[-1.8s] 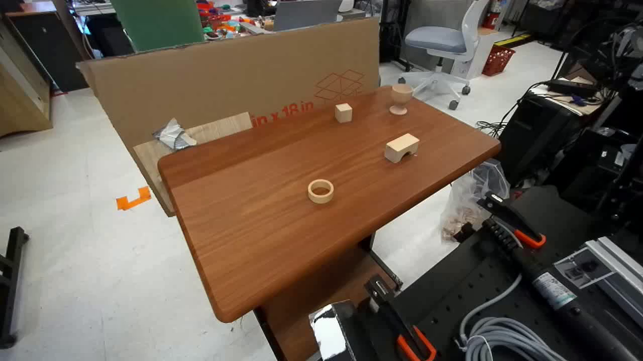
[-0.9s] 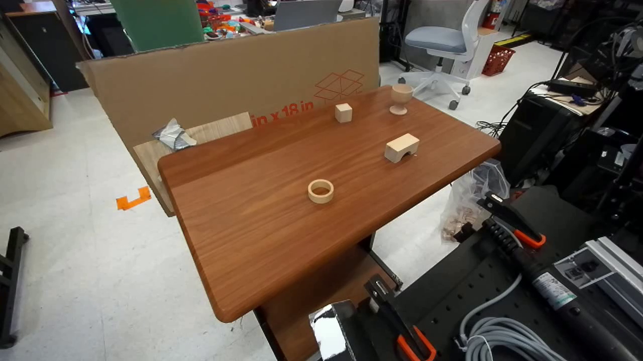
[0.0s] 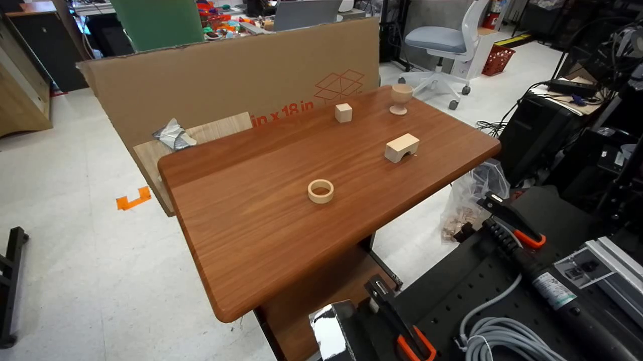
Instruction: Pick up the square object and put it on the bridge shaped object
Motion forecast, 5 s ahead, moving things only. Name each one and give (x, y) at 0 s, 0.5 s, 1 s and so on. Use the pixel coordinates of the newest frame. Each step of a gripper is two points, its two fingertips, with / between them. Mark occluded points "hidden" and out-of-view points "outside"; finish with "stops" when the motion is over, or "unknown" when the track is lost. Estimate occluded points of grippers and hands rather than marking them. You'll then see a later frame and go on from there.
gripper: outside outside outside outside outside outside outside outside outside/(366, 0) (392, 42)/(355, 49) (387, 74)/(350, 82)

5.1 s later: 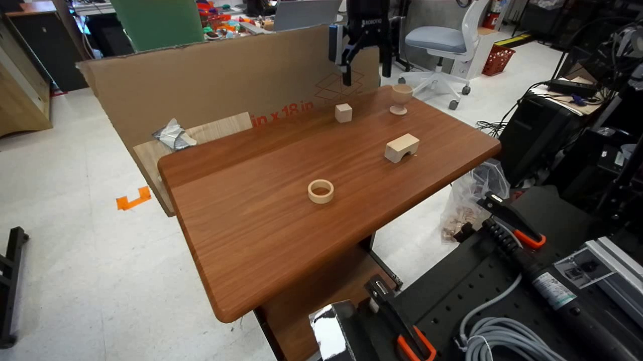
small wooden cube: (344, 112) (344, 112) (344, 112) (344, 112) (344, 111) (343, 99) (371, 100) (402, 101) (415, 109) (418, 120) (409, 127)
gripper: (386, 77)/(350, 85) (381, 88)/(346, 97) (374, 95)/(341, 107) (367, 105)/(336, 117) (352, 113)/(339, 119) (350, 102)/(339, 107) (388, 76)/(376, 80) (417, 100)/(406, 105) (425, 110)/(415, 116) (429, 120)/(419, 127) (420, 128)/(410, 135)

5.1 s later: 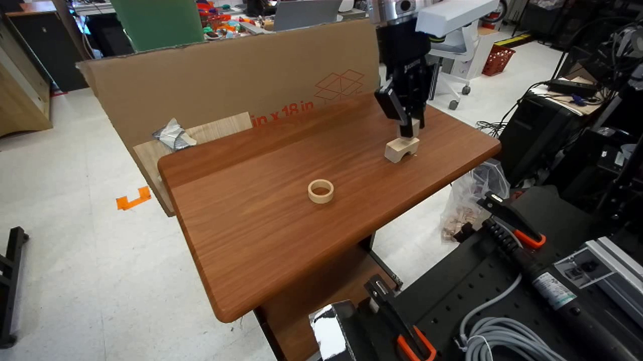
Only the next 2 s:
gripper: (419, 128)/(409, 136) (418, 130)/(408, 138) (423, 121)/(396, 140) (426, 86)/(394, 109) (445, 74)/(412, 102)

